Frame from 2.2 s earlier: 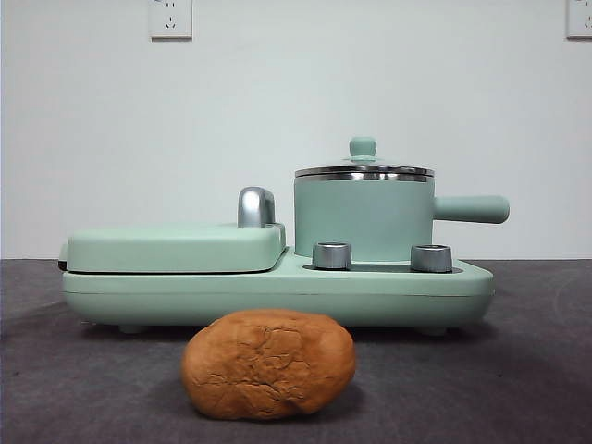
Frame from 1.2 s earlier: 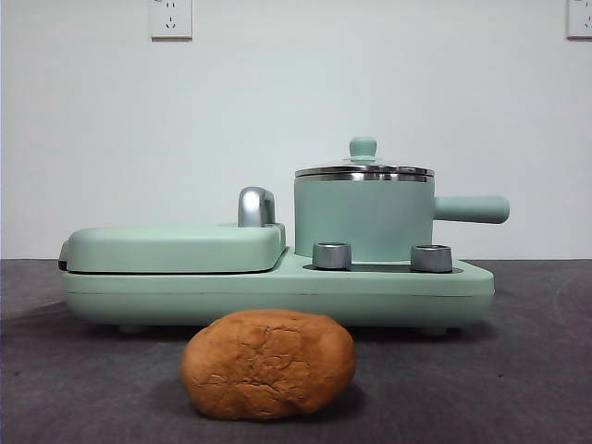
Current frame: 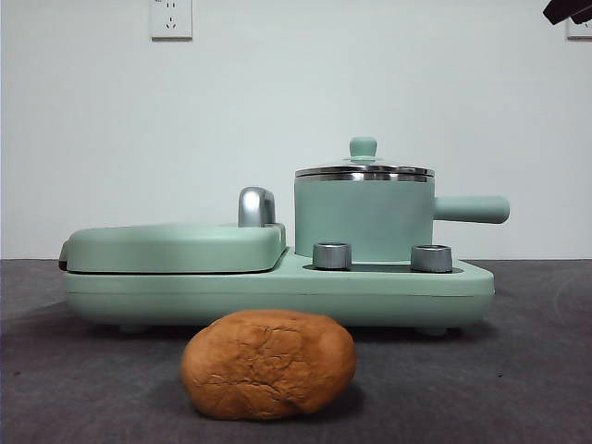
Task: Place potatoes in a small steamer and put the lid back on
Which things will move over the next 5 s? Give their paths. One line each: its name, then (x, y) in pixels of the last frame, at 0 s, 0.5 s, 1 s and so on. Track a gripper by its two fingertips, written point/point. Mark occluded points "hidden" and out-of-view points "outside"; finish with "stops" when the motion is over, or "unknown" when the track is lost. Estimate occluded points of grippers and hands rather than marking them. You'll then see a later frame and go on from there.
glass lid with green knob: (364, 164) (364, 164) (364, 164) (364, 164) (364, 164) (364, 164) (363, 163) (357, 113) (322, 22) (233, 2) (131, 9)
left gripper: outside (218, 34)/(253, 17) (283, 77)/(316, 63) (322, 118)/(356, 108) (350, 154)/(386, 149) (355, 155)/(381, 151) (358, 154)/(379, 150) (350, 101)/(372, 97) outside outside outside
right gripper: (548, 19)/(577, 22) (546, 16)/(579, 25) (546, 16)/(579, 25) (546, 16)/(579, 25) (546, 16)/(579, 25) (546, 16)/(579, 25) (546, 16)/(579, 25) (546, 16)/(579, 25) (546, 16)/(579, 25) (540, 13)/(570, 23) (499, 28)/(522, 43)

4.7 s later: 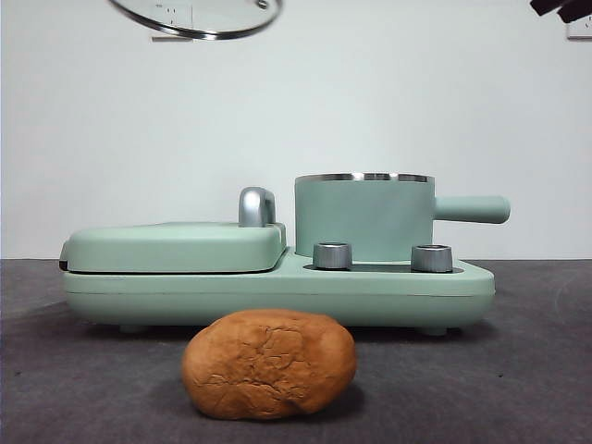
brown potato: (268, 364) (268, 364) (268, 364) (271, 350) (294, 250) (334, 128) (384, 35) (368, 94) (357, 157) hidden hidden
glass lid with green knob: (192, 0) (95, 15) (38, 27) (36, 23) (36, 23) (36, 23) (36, 23) (37, 21) stops
right gripper: (536, 12)/(563, 21) (468, 47)/(489, 63) (339, 158)/(374, 163) (270, 287)/(343, 263) (290, 221)/(364, 210) (326, 117)/(396, 121) (371, 22)/(432, 34) (358, 90)/(406, 92) (347, 157)/(386, 153) (350, 190)/(384, 182) (358, 132)/(394, 135)

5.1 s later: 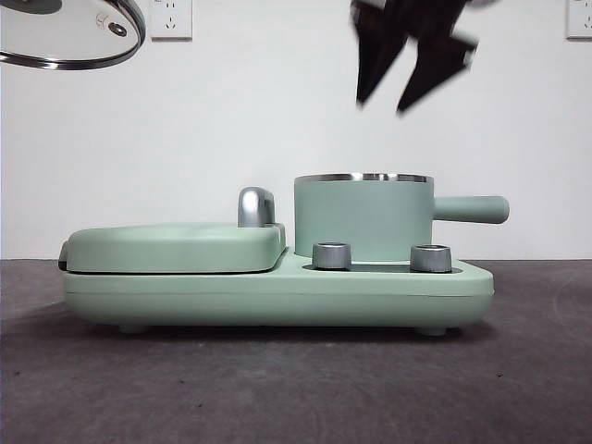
glass lid with green knob: (37, 17) (39, 18) (79, 21) (148, 28) (251, 78) (324, 91) (354, 122) (361, 148) (362, 161) stops
left gripper: outside outside outside (143, 7)/(176, 0) (244, 59)/(275, 53) (316, 77)/(340, 69) (347, 110)/(370, 104) (355, 137)/(377, 131) (356, 152)/(378, 148) (355, 154)/(378, 150) (350, 151)/(380, 148)

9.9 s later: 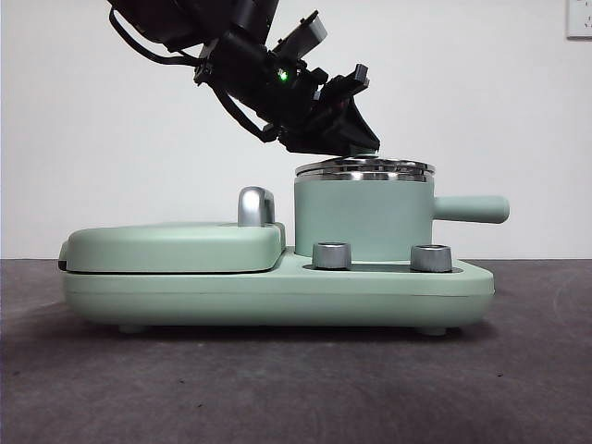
left gripper: (357, 154)/(379, 148) (357, 154)/(379, 148) (345, 143)/(377, 130) (283, 96)/(316, 76) (196, 98)/(231, 71) (82, 96)/(124, 63) (34, 52)/(50, 38) (15, 17)/(23, 15) (0, 17)/(3, 11) outside outside

